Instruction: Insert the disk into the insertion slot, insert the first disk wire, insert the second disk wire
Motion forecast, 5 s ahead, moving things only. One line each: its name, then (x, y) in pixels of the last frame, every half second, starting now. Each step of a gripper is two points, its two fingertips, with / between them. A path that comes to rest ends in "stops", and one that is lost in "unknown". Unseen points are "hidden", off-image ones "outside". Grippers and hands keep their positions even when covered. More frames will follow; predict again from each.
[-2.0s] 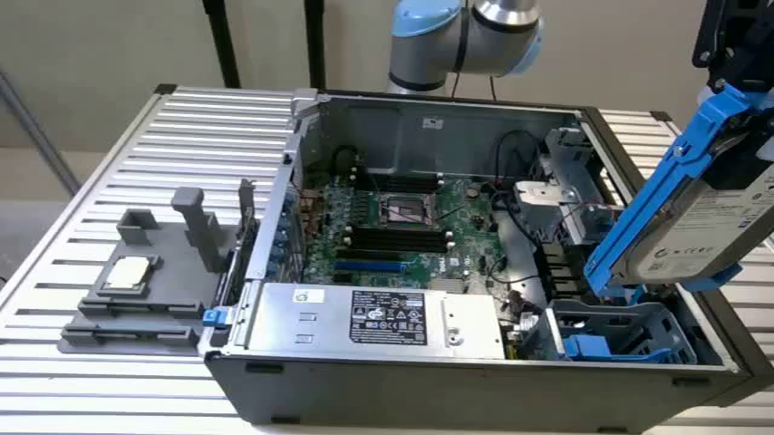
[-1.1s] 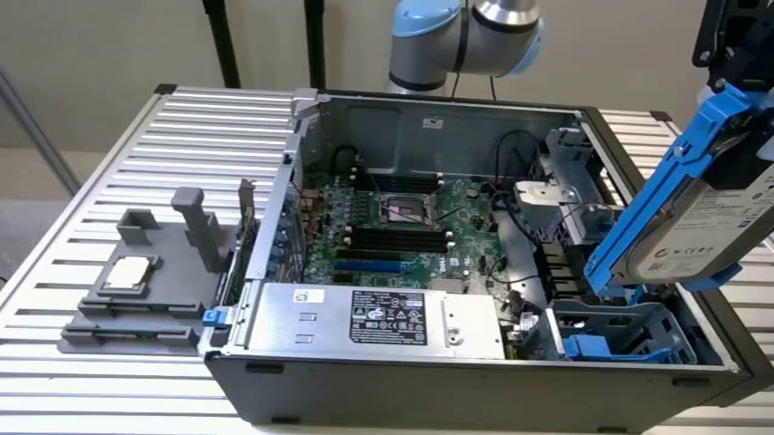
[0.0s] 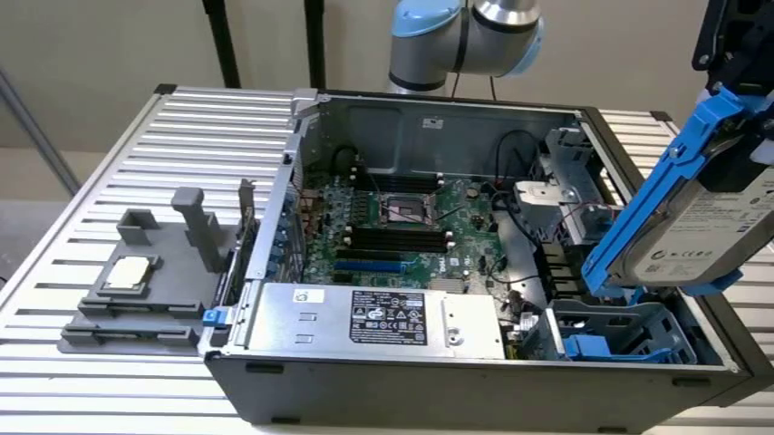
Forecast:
hard disk in blue caddy: (716, 203) (712, 209) (708, 212) (705, 217) (703, 225) (701, 232) (698, 239) (692, 243) (687, 247) (682, 253) (678, 257)
gripper: (693, 158)/(718, 183) (691, 163)/(713, 189) (688, 165)/(708, 191) (684, 173)/(702, 198) (681, 181)/(699, 206) (680, 191)/(697, 217) (677, 201)/(694, 227) (671, 205)/(688, 230) (663, 208)/(679, 234) (660, 213)/(676, 238) (657, 219)/(672, 245)

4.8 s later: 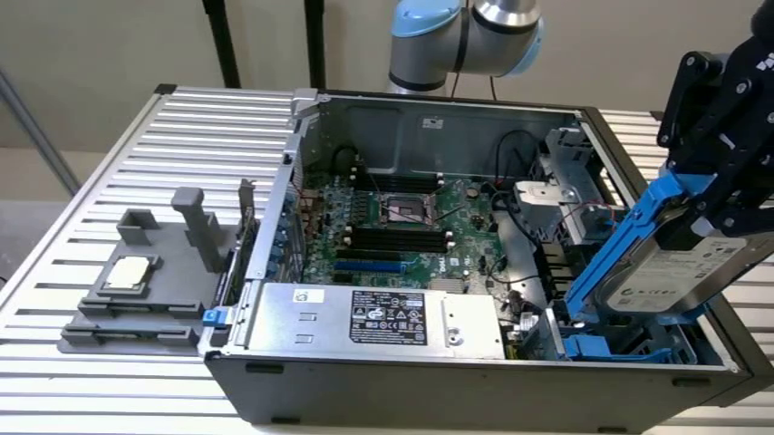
hard disk in blue caddy: (678, 256) (678, 259) (675, 262) (672, 265) (672, 266) (671, 268) (670, 270) (668, 271) (666, 272) stops
gripper: (657, 217)/(673, 243) (656, 221)/(672, 247) (653, 225)/(669, 251) (650, 228)/(666, 254) (650, 230)/(665, 256) (650, 232)/(665, 258) (649, 235)/(663, 261) (647, 237)/(661, 263) (645, 238)/(659, 264) stops

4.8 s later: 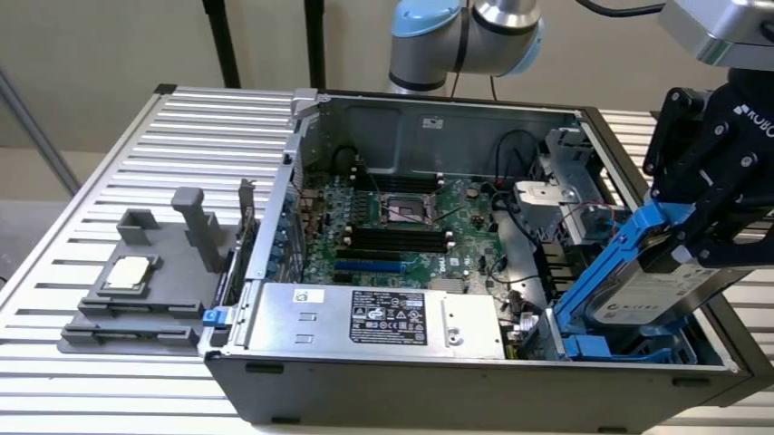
hard disk in blue caddy: (664, 273) (662, 277) (659, 280) (656, 284) (654, 288) (651, 290) (649, 291) (647, 292) (630, 308) (609, 328) (593, 343)
gripper: (642, 240)/(656, 266) (640, 242)/(653, 268) (638, 246)/(651, 272) (636, 251)/(649, 277) (635, 255)/(648, 281) (634, 257)/(646, 283) (632, 257)/(644, 284) (631, 258)/(643, 284) (630, 258)/(642, 284) (627, 253)/(644, 289) (632, 254)/(649, 289)

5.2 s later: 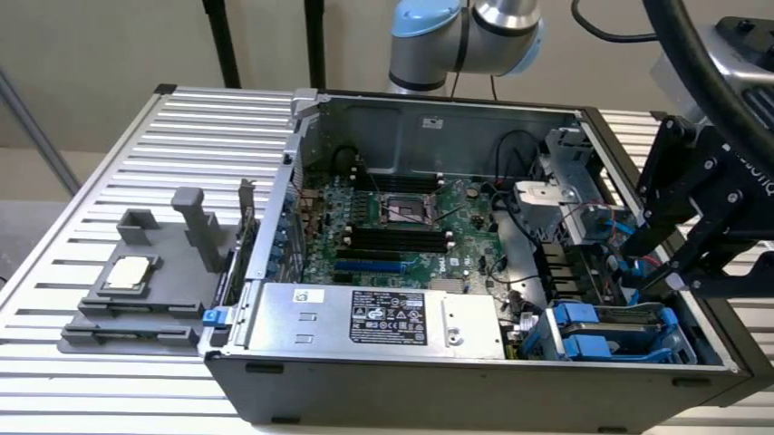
gripper: (638, 254)/(655, 289) (647, 263)/(656, 281) (651, 270)/(653, 273) (652, 271)/(652, 272) (652, 271)/(652, 272) (652, 271)/(652, 272) (662, 268)/(662, 269) (665, 265)/(666, 266) (662, 260)/(662, 261) (660, 260)/(660, 261) (657, 266)/(658, 266)

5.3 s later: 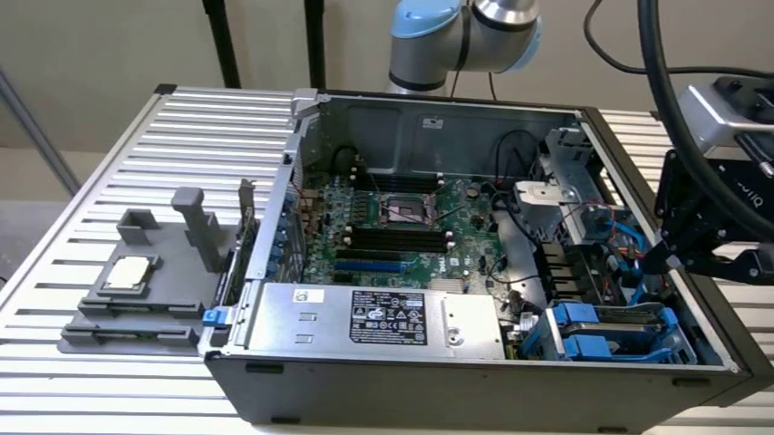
gripper: (654, 269)/(654, 270) (648, 274)/(648, 274) (640, 271)/(644, 278) (636, 267)/(644, 281) (630, 262)/(642, 284) (631, 264)/(644, 286) (640, 277)/(654, 301) (646, 291)/(660, 316) (653, 296)/(668, 322) (654, 291)/(668, 317) (655, 287)/(668, 313)

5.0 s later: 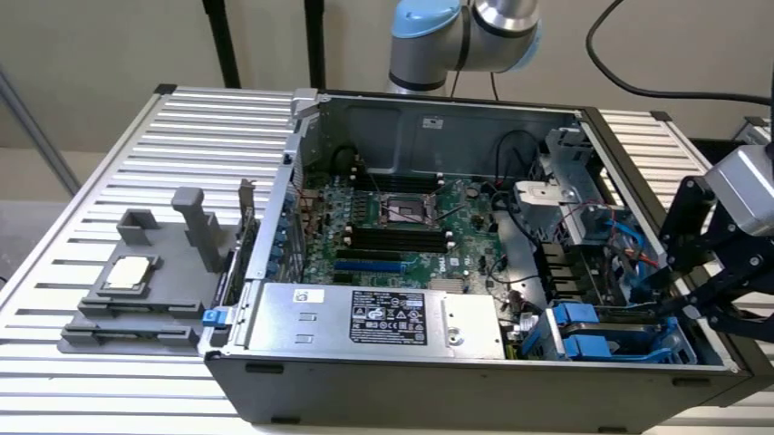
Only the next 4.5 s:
gripper: (655, 287)/(668, 313) (657, 285)/(669, 311) (656, 291)/(669, 316) (655, 293)/(668, 318) (656, 294)/(668, 316) (658, 297)/(666, 312) (658, 301)/(662, 308) (650, 299)/(654, 306) (633, 299)/(636, 306) (622, 299)/(626, 306)

